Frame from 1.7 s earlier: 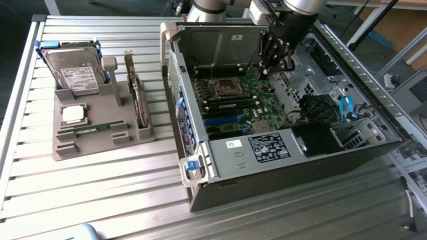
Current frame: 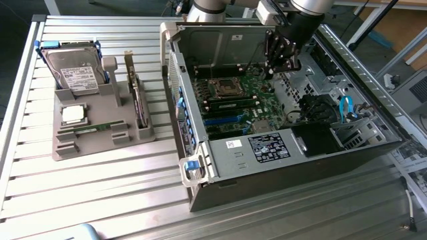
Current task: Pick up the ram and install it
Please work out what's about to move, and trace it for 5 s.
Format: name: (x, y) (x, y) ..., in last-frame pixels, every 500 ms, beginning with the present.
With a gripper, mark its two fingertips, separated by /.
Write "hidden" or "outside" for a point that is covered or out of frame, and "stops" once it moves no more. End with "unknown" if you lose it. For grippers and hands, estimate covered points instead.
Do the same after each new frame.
black robot gripper: (268, 79)/(268, 77) (267, 80)/(266, 78) (266, 82)/(265, 80) (265, 84)/(265, 82) (264, 87)/(264, 85) (264, 89)/(263, 87) (263, 91)/(262, 89) (262, 92)/(262, 90) (261, 94)/(260, 92) (260, 96)/(259, 94) (259, 98)/(258, 96)

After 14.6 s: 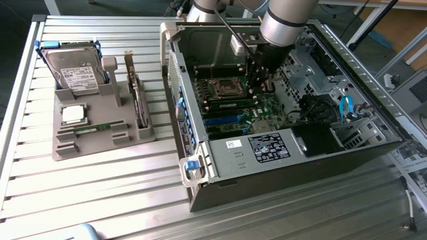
black robot gripper: (249, 97)/(248, 95) (242, 98)/(241, 96) (235, 99)/(234, 97) (232, 99)/(232, 97) (231, 100)/(230, 98) (229, 100)/(228, 98) stops

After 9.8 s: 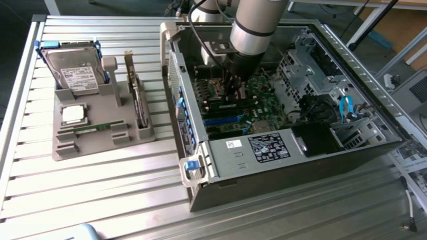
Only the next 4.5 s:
black robot gripper: (226, 103)/(225, 101) (226, 103)/(225, 101) (226, 103)/(225, 101) (226, 104)/(225, 102) (225, 104)/(225, 102) (226, 102)/(226, 100) (228, 99)/(227, 97) (230, 94)/(229, 92) (232, 89)/(231, 87) (234, 83)/(234, 81)

